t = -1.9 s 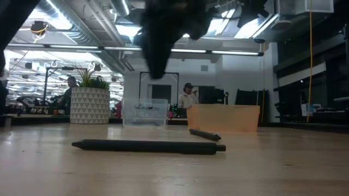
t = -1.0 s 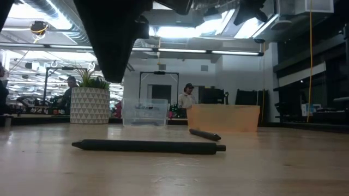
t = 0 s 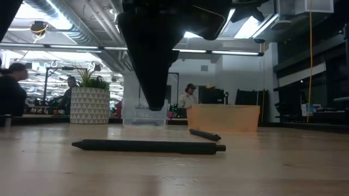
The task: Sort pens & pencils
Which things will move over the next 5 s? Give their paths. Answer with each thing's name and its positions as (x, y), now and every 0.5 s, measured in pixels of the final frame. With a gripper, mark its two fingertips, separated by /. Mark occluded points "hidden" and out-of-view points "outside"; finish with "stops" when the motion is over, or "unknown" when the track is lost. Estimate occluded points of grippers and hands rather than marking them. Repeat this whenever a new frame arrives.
robot's left gripper: (155, 108)/(156, 105) (137, 145)/(134, 145) (132, 152)/(130, 153) (141, 151)/(140, 152) (144, 151)/(144, 151) (156, 144)/(156, 144) (159, 137)/(159, 137) (157, 125)/(157, 125) (168, 113)/(168, 111) (165, 125)/(164, 124) (151, 148)/(150, 149)

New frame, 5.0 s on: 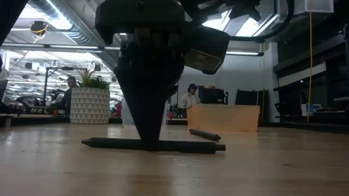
black click pen: (154, 145) (152, 145) (151, 129) (152, 104) (163, 58) (169, 70) (168, 76) (157, 74) (150, 83) (150, 99) (148, 110)
robot's left gripper: (151, 148)/(149, 149) (148, 154)/(147, 154) (149, 151)/(149, 152) (152, 107)/(152, 107) (165, 52)/(166, 51) (173, 74)/(174, 74) (172, 83)/(173, 83) (156, 72)/(157, 72) (152, 80)/(153, 80) (151, 101)/(152, 100) (151, 103)/(154, 102)
robot's right gripper: (228, 17)/(229, 19) (228, 17)/(229, 19) (228, 17)/(229, 19) (228, 17)/(229, 19) (228, 17)/(229, 19) (230, 21)/(231, 22) stops

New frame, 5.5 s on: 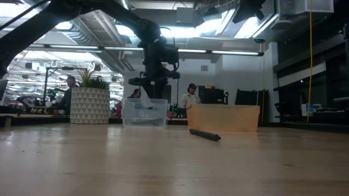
robot's left gripper: (154, 102)/(159, 102) (166, 70)/(171, 69) (171, 67)/(177, 64) (182, 98)/(187, 98) (194, 94)/(191, 95) (198, 95)/(191, 95) (207, 104)/(199, 105) (200, 126)/(192, 128) (203, 129)/(195, 131) (207, 128)/(199, 130) (209, 128)/(200, 130)
robot's right gripper: (233, 22)/(233, 23) (232, 23)/(233, 24) (237, 30)/(238, 31) (237, 28)/(238, 29) (237, 27)/(238, 28) (237, 27)/(238, 28) (235, 27)/(236, 28) (233, 25)/(234, 27) stops

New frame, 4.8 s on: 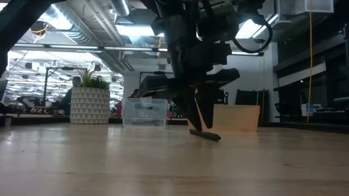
black click pen: (205, 135) (205, 135) (205, 135) (205, 135) (206, 135) (202, 134) (192, 128) (181, 116) (181, 84) (179, 70) (169, 76)
robot's left gripper: (208, 127)/(200, 130) (209, 129)/(200, 131) (212, 128)/(203, 131) (212, 129)/(204, 131) (210, 141)/(203, 143) (203, 144)/(201, 144) (190, 129)/(189, 129) (186, 123)/(185, 122) (189, 75)/(189, 75) (191, 75)/(191, 75) (180, 84)/(180, 84)

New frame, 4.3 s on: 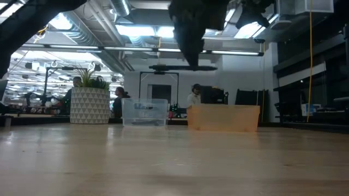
black click pen: (183, 68) (173, 74) (163, 80) (156, 86) (156, 95) (153, 105) (152, 110) (151, 115) (149, 119) stops
robot's left gripper: (195, 69)/(194, 68) (184, 82)/(185, 81) (172, 87)/(173, 86) (159, 88)/(159, 88) (160, 97)/(160, 97) (159, 108)/(159, 108) (158, 108)/(159, 108) (158, 108)/(162, 108) (157, 73)/(161, 73) (149, 30)/(150, 29) outside
robot's right gripper: (235, 27)/(236, 29) (235, 27)/(236, 28) (236, 28)/(237, 29) (237, 28)/(237, 29) (238, 29)/(238, 30) (239, 30)/(239, 31) (239, 29)/(239, 31) (239, 29)/(239, 31) (238, 29)/(239, 30) (234, 22)/(234, 24) outside

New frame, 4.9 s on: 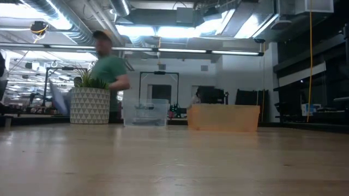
robot's left gripper: outside outside outside outside outside (73, 4)/(73, 4) (78, 26)/(77, 26) (79, 31)/(79, 31) (86, 49)/(86, 49) (90, 56)/(90, 55) (93, 60)/(93, 60)
robot's right gripper: outside outside outside outside outside outside outside outside (302, 30)/(298, 31) (286, 45)/(284, 45) (272, 55)/(270, 55)

